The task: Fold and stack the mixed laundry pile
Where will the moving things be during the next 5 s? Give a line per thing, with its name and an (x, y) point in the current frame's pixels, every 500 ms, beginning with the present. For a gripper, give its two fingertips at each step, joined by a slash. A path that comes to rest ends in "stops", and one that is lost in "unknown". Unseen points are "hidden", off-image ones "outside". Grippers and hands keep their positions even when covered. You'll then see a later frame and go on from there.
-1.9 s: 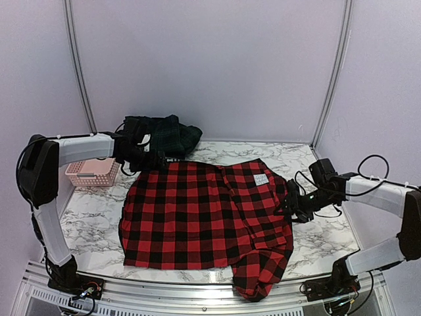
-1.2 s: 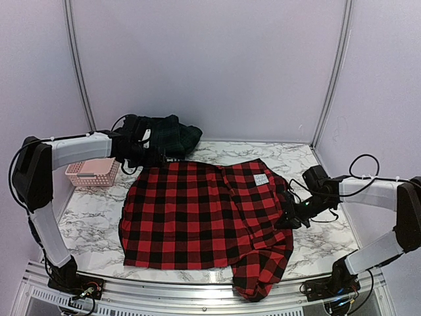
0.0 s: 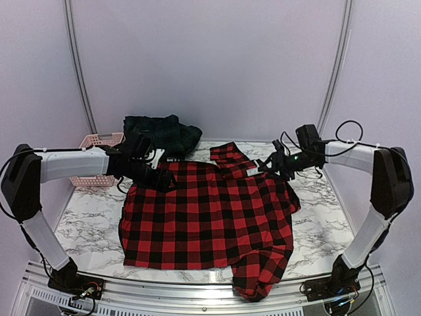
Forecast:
red and black plaid shirt: (210, 217) (208, 213) (208, 208) (208, 208) (208, 208) (208, 208) (208, 208) (208, 208) (209, 207) (210, 200) (209, 193)
robot's left gripper: (159, 184)/(176, 187) (149, 188)/(164, 189) (136, 177)/(154, 176) (128, 219)/(147, 212) (126, 223)/(144, 213) (123, 230)/(139, 219) (123, 249)/(136, 239) (129, 249)/(137, 242) (133, 244)/(133, 244) (127, 216)/(127, 216) (131, 193)/(131, 193)
robot's right gripper: (258, 170)/(265, 176) (254, 193)/(262, 198) (266, 167)/(273, 172) (279, 243)/(286, 247) (275, 251)/(280, 254) (277, 248)/(277, 248) (278, 245)/(278, 245) (278, 245)/(278, 245) (279, 241)/(279, 241) (278, 217)/(278, 217) (272, 193)/(272, 193)

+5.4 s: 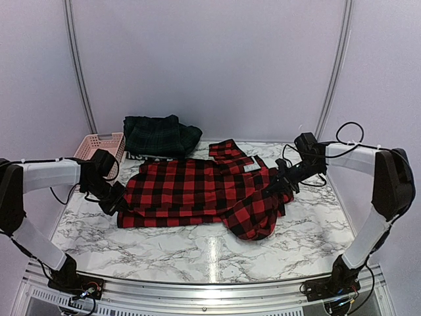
robot's left gripper: (130, 210)/(130, 210) (123, 190)/(139, 174) (149, 192)/(172, 191) (145, 193)/(168, 191) (142, 199)/(165, 197) (141, 194)/(164, 191) (138, 192)/(160, 189) (142, 195)/(163, 200) (143, 200)/(162, 211) (133, 185)/(154, 191) (140, 198)/(161, 202)
robot's right gripper: (266, 189)/(266, 189) (274, 174)/(282, 183) (274, 216)/(283, 222) (272, 221)/(275, 223) (279, 225)/(279, 225) (261, 183)/(261, 183) (240, 158)/(243, 163) (271, 180)/(278, 185) (269, 204)/(276, 207) (274, 208)/(274, 208) (278, 223)/(282, 224)

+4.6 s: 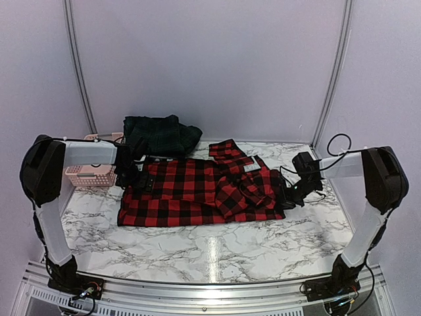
robot's left gripper: (129, 186)/(151, 190) (143, 204)/(164, 209) (157, 192)/(177, 197) (157, 191)/(177, 197) (157, 191)/(177, 198) (158, 192)/(178, 199) (158, 192)/(178, 199) (157, 191)/(177, 198) (158, 191)/(177, 198) (158, 190)/(177, 198) (152, 181)/(173, 186)
robot's right gripper: (275, 210)/(275, 210) (278, 218)/(286, 221) (265, 195)/(271, 196) (262, 205)/(267, 205) (262, 202)/(267, 203) (265, 214)/(271, 215) (262, 204)/(263, 204) (268, 203)/(273, 204) (262, 207)/(269, 211) (258, 204)/(261, 205) (252, 160)/(252, 160)

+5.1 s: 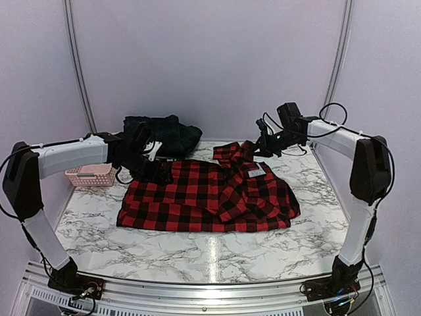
robot's left gripper: (152, 176)/(173, 181) (162, 142)/(182, 146) (191, 149)/(206, 161) (180, 141)/(197, 154) (203, 147)/(213, 166) (229, 162)/(231, 175) (234, 166)/(234, 166) (229, 156)/(229, 156) (228, 155)/(228, 155) (225, 156)/(225, 156) (192, 140)/(213, 154)
robot's right gripper: (249, 153)/(249, 153) (228, 127)/(228, 127) (237, 150)/(237, 150) (257, 133)/(257, 133) (239, 139)/(239, 139) (236, 156)/(236, 156) (243, 152)/(250, 133) (250, 137)/(260, 129) (225, 136)/(233, 136) (221, 131)/(224, 131) (235, 110)/(235, 110)

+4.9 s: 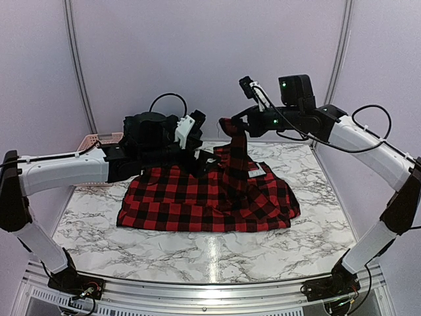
robot's left gripper: (202, 144)/(220, 159) (175, 143)/(196, 151) (185, 174)/(198, 181) (206, 184)/(212, 191) (216, 185)/(229, 194) (218, 178)/(235, 184) (209, 177)/(228, 184) (169, 158)/(188, 159) (138, 176)/(155, 166) (137, 184)/(151, 176) (143, 212)/(154, 206)
robot's right gripper: (232, 121)/(232, 121) (226, 103)/(226, 103) (235, 93)/(235, 93) (250, 97)/(250, 97) (247, 98)/(247, 98) (245, 93)/(245, 93) (243, 98)/(243, 98) (226, 117)/(226, 117) (174, 166)/(174, 166) (175, 174)/(183, 167) (253, 198)/(261, 197)

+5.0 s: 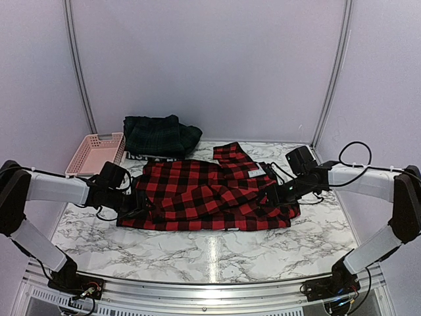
red and black plaid shirt: (209, 195) (209, 195) (209, 195) (209, 196) (210, 197) (210, 197) (210, 197) (212, 197) (212, 197) (212, 206) (211, 221)
robot's left gripper: (143, 214)/(155, 208) (146, 216)/(159, 210) (151, 215)/(158, 212) (151, 211)/(160, 207) (154, 215)/(160, 212) (154, 203)/(154, 203) (143, 204)/(143, 204) (136, 197)/(150, 197) (149, 191)/(162, 192) (144, 212)/(154, 214) (137, 226)/(153, 228)
robot's right gripper: (257, 203)/(266, 203) (272, 214)/(283, 215) (280, 222)/(284, 223) (284, 223)/(284, 223) (287, 228)/(287, 228) (289, 227)/(289, 227) (289, 227)/(289, 227) (284, 222)/(295, 223) (265, 194)/(278, 194) (266, 215)/(277, 216) (270, 226)/(281, 229)

